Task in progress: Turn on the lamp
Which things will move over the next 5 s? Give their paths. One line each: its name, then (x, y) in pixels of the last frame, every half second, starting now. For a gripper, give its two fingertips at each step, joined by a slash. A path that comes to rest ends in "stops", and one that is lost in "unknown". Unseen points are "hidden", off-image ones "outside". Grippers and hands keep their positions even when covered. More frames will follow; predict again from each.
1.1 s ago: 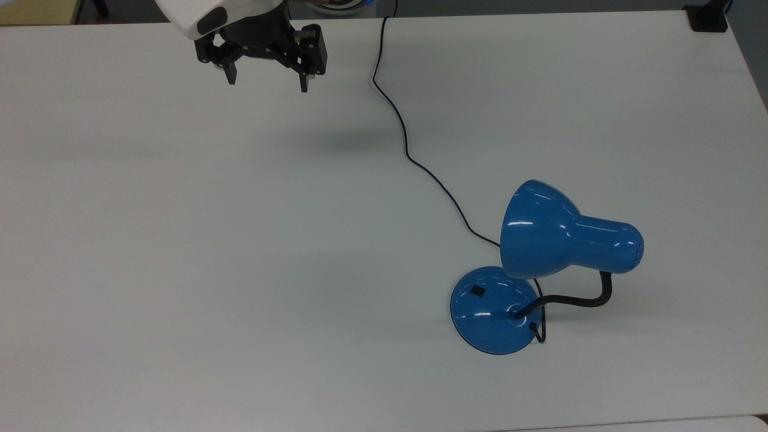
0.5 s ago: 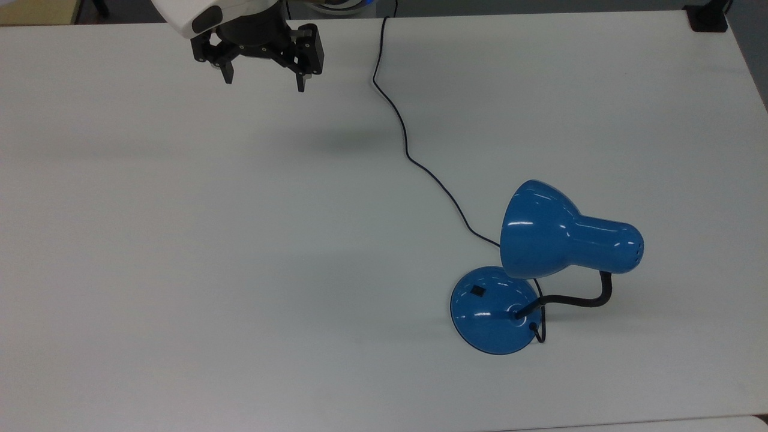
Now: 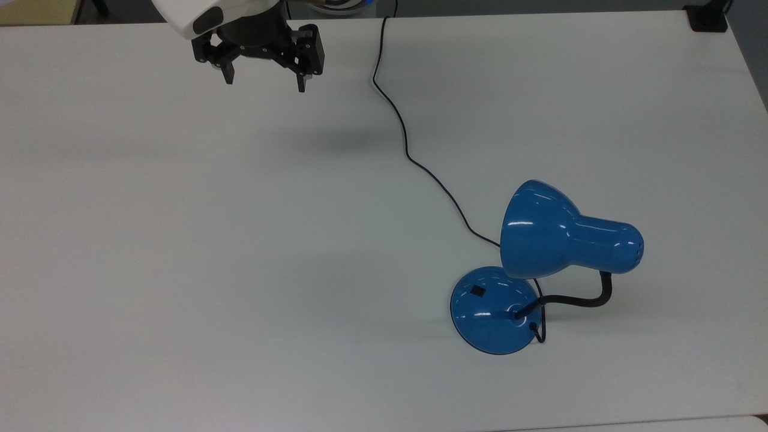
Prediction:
blue desk lamp: (544, 263) (544, 263) (544, 263) (544, 263) (544, 263) (544, 263) (546, 264) (550, 268) (551, 269) (554, 270) (559, 276)
gripper: (236, 77)/(300, 85) (266, 98)/(298, 94) (371, 176)/(372, 175) (419, 241)/(420, 241) (457, 273)/(457, 273) (476, 284)/(476, 284) (480, 288)/(480, 288) (483, 293)/(483, 293) (479, 292)/(479, 291) (480, 291)/(480, 290) (484, 300)/(484, 300)

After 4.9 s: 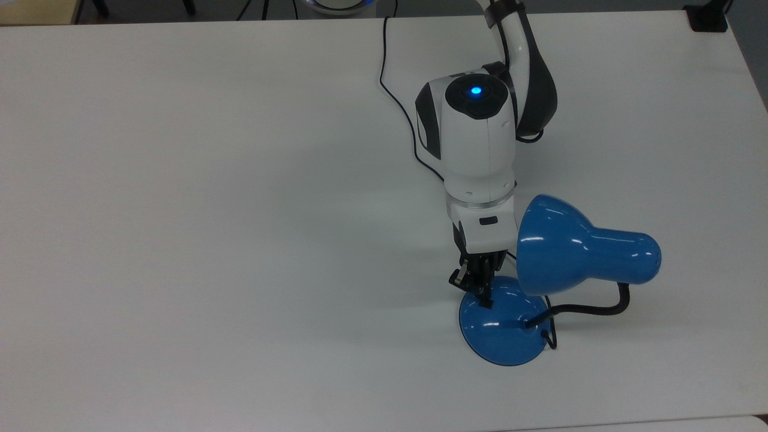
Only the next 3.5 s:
gripper: (483, 297)/(483, 297) (487, 302)/(487, 301) (490, 307)/(490, 307) (493, 315)/(493, 315) (496, 316)/(496, 315) (462, 260)/(462, 260) (363, 140)/(368, 140) (264, 88)/(323, 92)

